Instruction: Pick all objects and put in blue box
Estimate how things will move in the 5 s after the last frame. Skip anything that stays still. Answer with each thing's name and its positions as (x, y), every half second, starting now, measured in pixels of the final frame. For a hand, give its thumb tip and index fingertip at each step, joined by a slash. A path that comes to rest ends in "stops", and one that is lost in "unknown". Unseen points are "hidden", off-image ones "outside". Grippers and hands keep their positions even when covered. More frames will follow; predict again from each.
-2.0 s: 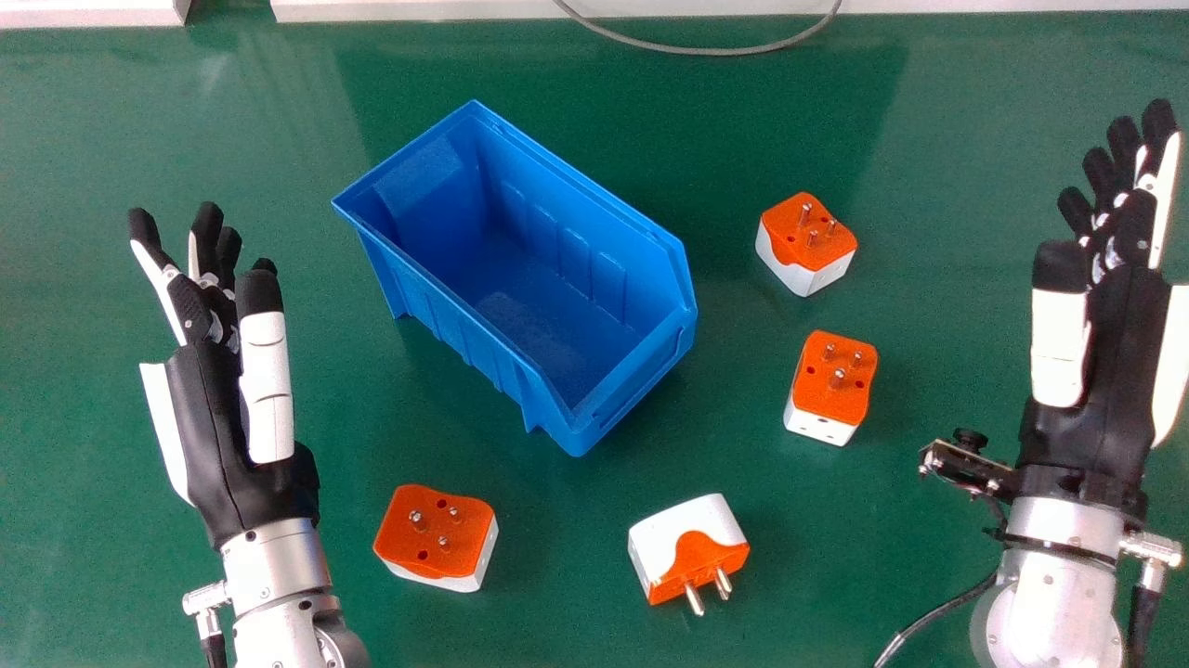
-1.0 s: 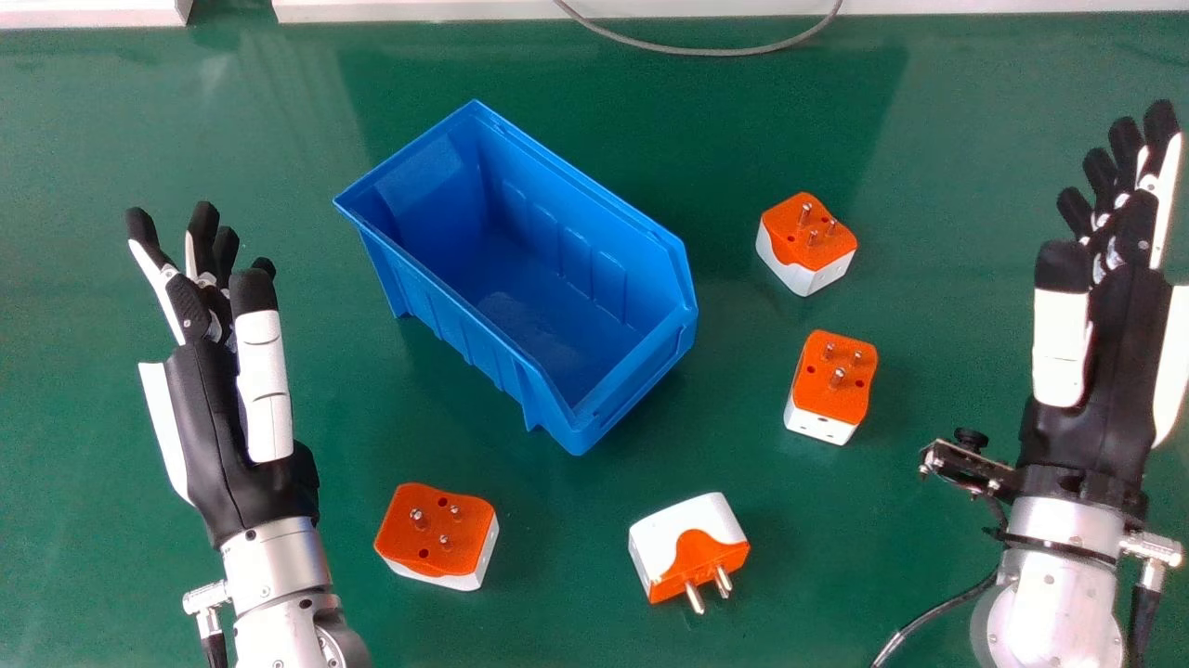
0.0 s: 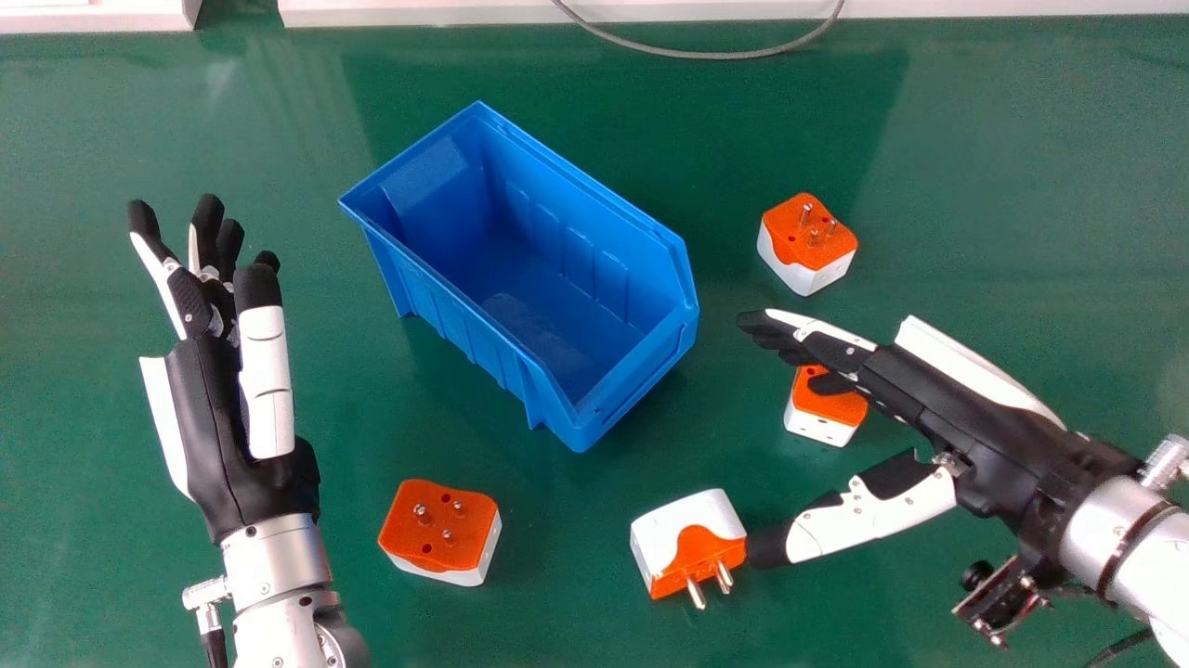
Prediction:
orange and white plug adapter: (687, 547) (687, 547) (687, 547) (687, 547) (687, 547) (681, 539) (675, 525) (677, 512) (678, 514) (686, 538) (702, 524)
right robot hand: (747, 551)/(743, 321) (705, 594)/(693, 353) (671, 636)/(642, 404) (658, 663)/(618, 455) (684, 642)/(638, 451) (688, 620)/(645, 448) (679, 598)/(645, 450) (672, 578)/(652, 452) (663, 581)/(654, 468) (672, 606)/(661, 494) (682, 592)/(673, 476)

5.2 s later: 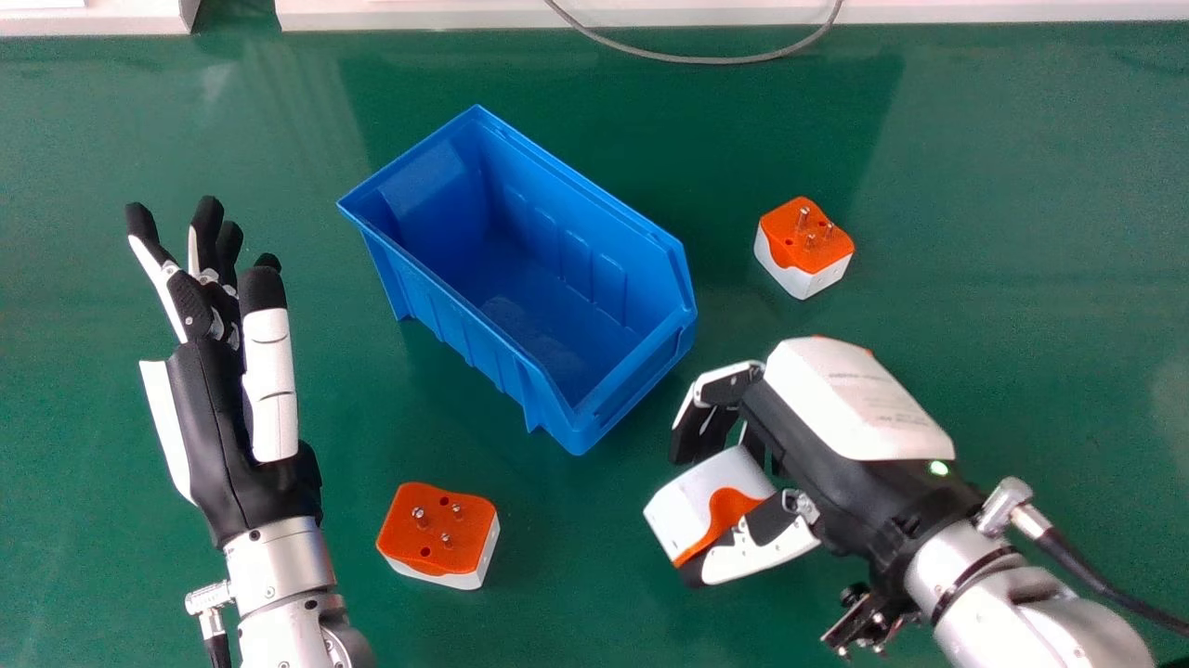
orange and white plug adapter: (710, 508) (730, 459) (736, 403) (716, 335) (667, 274) (619, 226) (573, 233) (549, 234) (548, 245) (552, 296) (575, 334)
blue plastic bin: (520, 278) (520, 278) (520, 278) (520, 278) (520, 278) (520, 278) (520, 278) (523, 273) (524, 269) (529, 272) (551, 269)
left robot hand: (262, 273)/(210, 204) (264, 267)/(212, 198) (265, 261)/(213, 190) (267, 259)/(215, 189) (266, 257)/(214, 188) (266, 255)/(214, 187) (269, 251)/(217, 184) (273, 248)/(221, 180) (274, 246)/(220, 177) stops
right robot hand: (686, 575)/(680, 456) (698, 528)/(698, 409) (700, 474)/(705, 356) (682, 407)/(680, 284) (637, 347)/(625, 215) (593, 299)/(573, 164) (560, 302)/(528, 187) (545, 300)/(505, 199) (551, 306)/(505, 214) (567, 349)/(505, 267) (602, 388)/(497, 281)

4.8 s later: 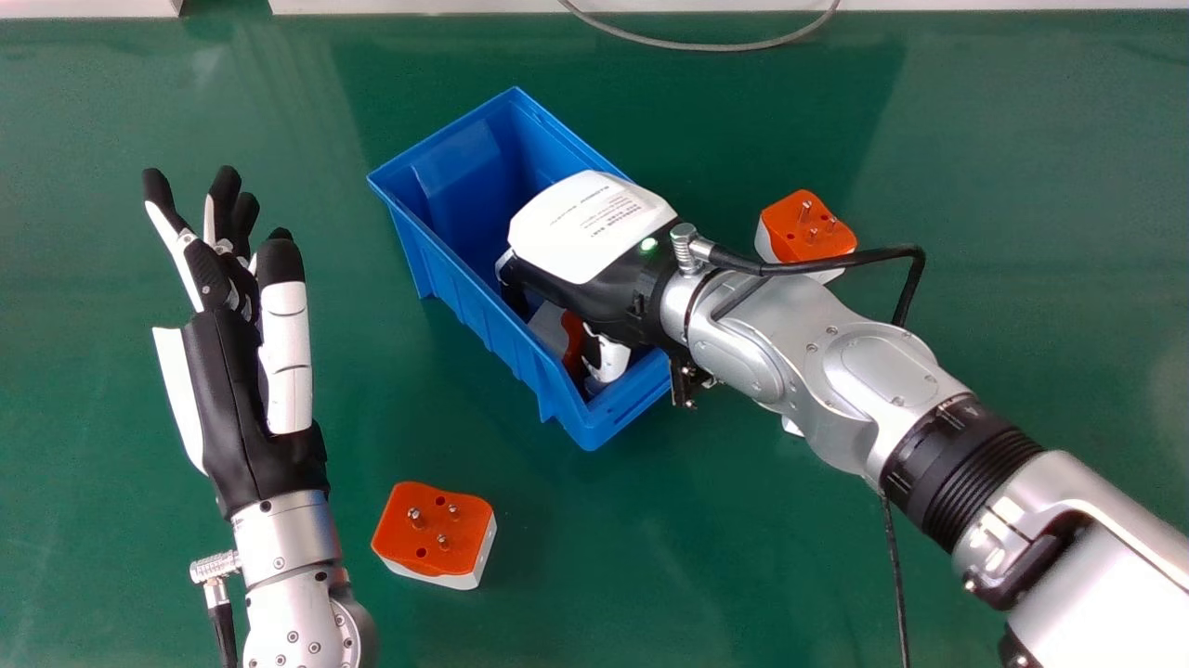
orange and white plug adapter: (830, 388) (830, 388) (830, 388) (830, 388) (830, 388) (825, 388) (816, 389) (808, 390) (775, 401) (762, 405) (788, 321)
right robot hand: (593, 386)/(515, 306) (612, 390)/(479, 253) (615, 391)/(475, 233) (605, 380)/(455, 174) (586, 338)/(447, 82) (739, 327)/(707, 38) (781, 389)/(770, 146) (784, 468)/(765, 289) (725, 456)/(721, 351) (715, 455)/(715, 360) (737, 371)/(744, 260)

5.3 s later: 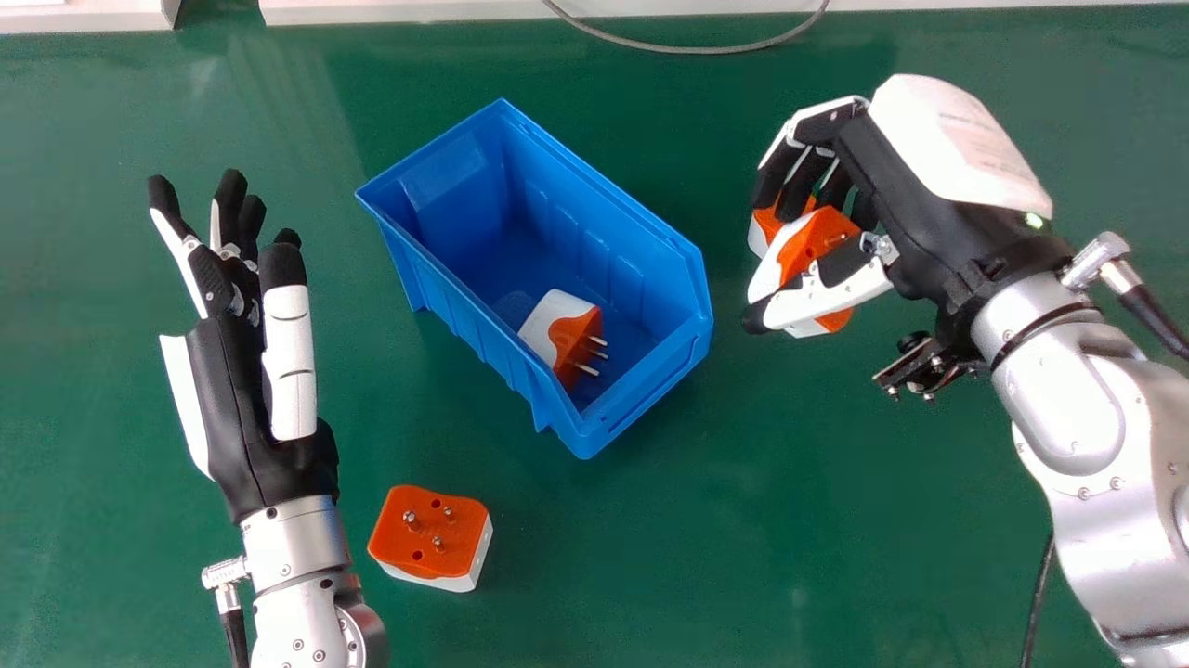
orange and white plug adapter: (804, 271) (786, 234) (685, 221) (585, 209) (559, 220) (544, 229) (528, 257) (528, 276) stops
left robot hand: (280, 250)/(234, 176) (282, 250)/(230, 178) (282, 249)/(230, 177) (282, 247)/(229, 177) (286, 247)/(233, 174) (289, 245)/(235, 169) (289, 243)/(234, 168) (282, 248)/(229, 173) (281, 257)/(228, 182) (280, 270)/(232, 202) (273, 262)/(228, 193)
right robot hand: (750, 321)/(762, 200) (726, 289)/(736, 152) (633, 282)/(624, 152) (541, 274)/(513, 152) (521, 286)/(483, 176) (522, 290)/(472, 132) (503, 277)/(449, 37) (514, 358)/(440, 42) (489, 567)/(377, 288) (457, 666)/(339, 492) (449, 652)/(341, 515)

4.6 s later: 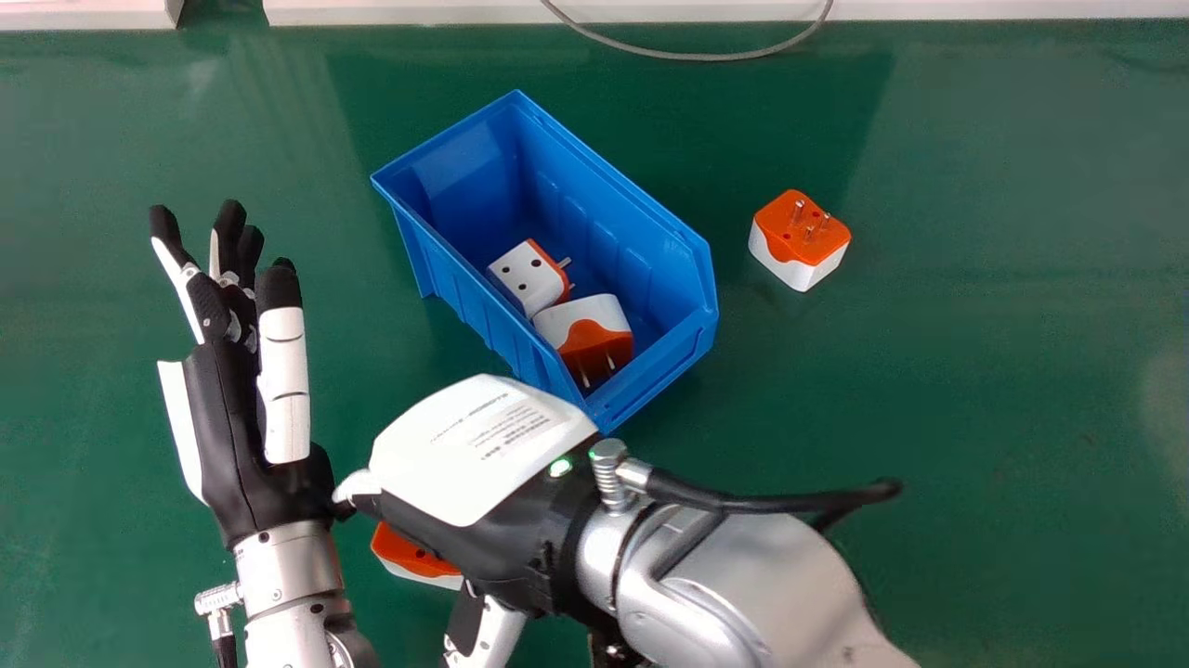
orange and white plug adapter: (437, 536) (437, 536) (433, 540) (464, 588) (448, 579) (444, 577) stops
left robot hand: (279, 273)/(232, 208) (271, 260)/(227, 189) (186, 262)/(128, 204) (156, 267)/(84, 213) (162, 266)/(92, 210) (147, 271)/(78, 219) (156, 270)/(90, 216) (161, 268)/(97, 213) (167, 262)/(108, 204) (166, 263)/(100, 205) (166, 264)/(98, 207)
right robot hand: (455, 666)/(340, 512) (448, 648)/(342, 516) (429, 631)/(321, 505) (418, 657)/(351, 560) (374, 635)/(319, 541) (362, 594)/(318, 501) (388, 596)/(338, 505) (433, 634)/(315, 469) (464, 666)/(305, 451) (488, 661)/(351, 487) (485, 657)/(380, 514)

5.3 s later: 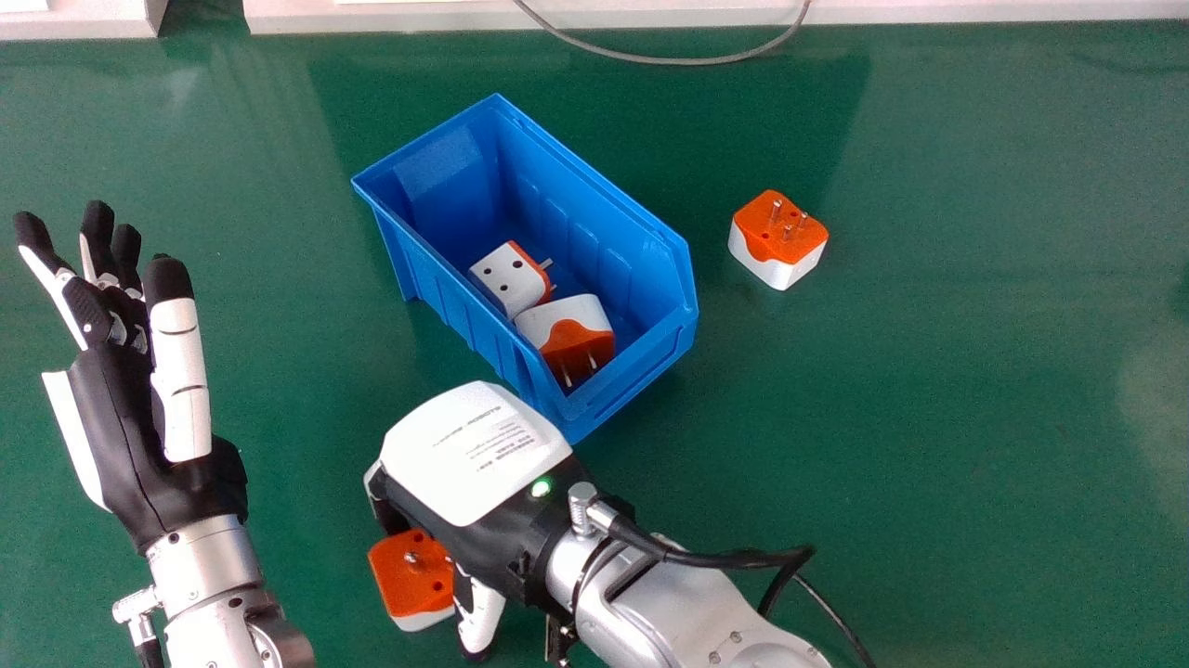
orange and white plug adapter: (429, 575) (414, 583) (386, 590) (374, 505) (417, 369) (551, 211) (579, 188) (565, 196) (562, 213) (564, 231) (565, 241)
left robot hand: (167, 265)/(98, 208) (169, 263)/(98, 208) (169, 265)/(97, 210) (170, 264)/(98, 208) (173, 257)/(103, 201) (176, 253)/(107, 196) (172, 251)/(109, 192) (174, 249)/(111, 188) stops
right robot hand: (472, 655)/(390, 527) (450, 651)/(386, 538) (416, 649)/(357, 546) (396, 571)/(340, 455) (418, 446)/(380, 308) (529, 286)/(531, 148) (562, 252)/(563, 134) (557, 255)/(545, 149) (542, 267)/(519, 101) (525, 281)/(492, 38) (515, 289)/(476, 0)

